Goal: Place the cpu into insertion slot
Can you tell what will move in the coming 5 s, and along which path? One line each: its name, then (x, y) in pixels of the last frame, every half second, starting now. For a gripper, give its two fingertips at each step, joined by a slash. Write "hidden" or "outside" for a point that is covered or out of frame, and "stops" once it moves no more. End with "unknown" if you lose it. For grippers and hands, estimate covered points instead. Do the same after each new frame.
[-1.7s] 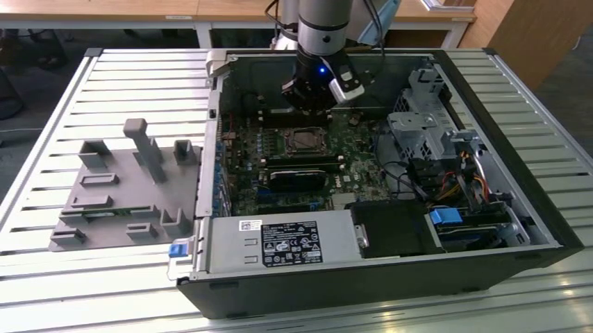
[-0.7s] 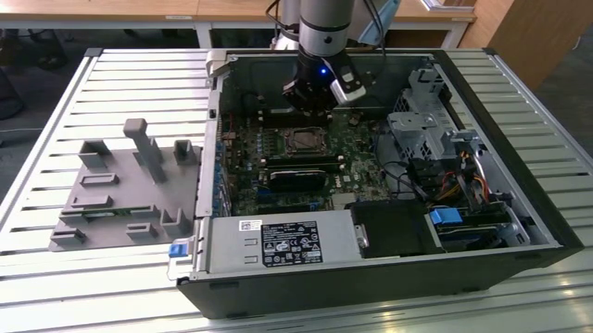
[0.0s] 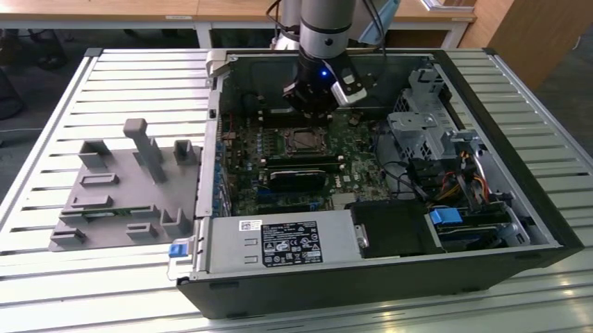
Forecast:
gripper: (312, 130)/(312, 130) (313, 131)/(312, 131) (313, 130)/(313, 130) (314, 124)/(313, 125) (314, 123)/(314, 123) (315, 126)/(315, 126) (316, 132)/(316, 132) (316, 135)/(316, 135) (316, 135)/(316, 135) (317, 138)/(317, 138) (317, 141)/(317, 141)

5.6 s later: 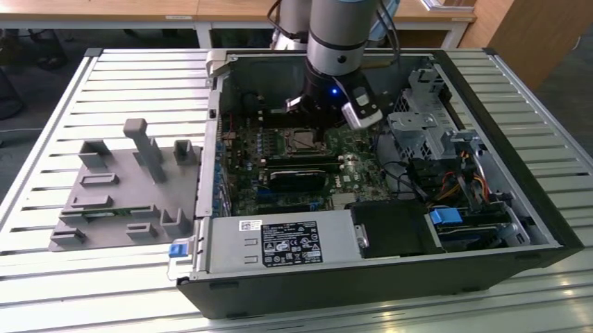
gripper: (318, 144)/(318, 144) (318, 147)/(318, 147) (315, 148)/(314, 148) (311, 150)/(311, 150) (306, 151)/(306, 151) (304, 153)/(303, 153) (303, 154)/(302, 154) (300, 155)/(300, 155) (298, 156)/(297, 156) stops

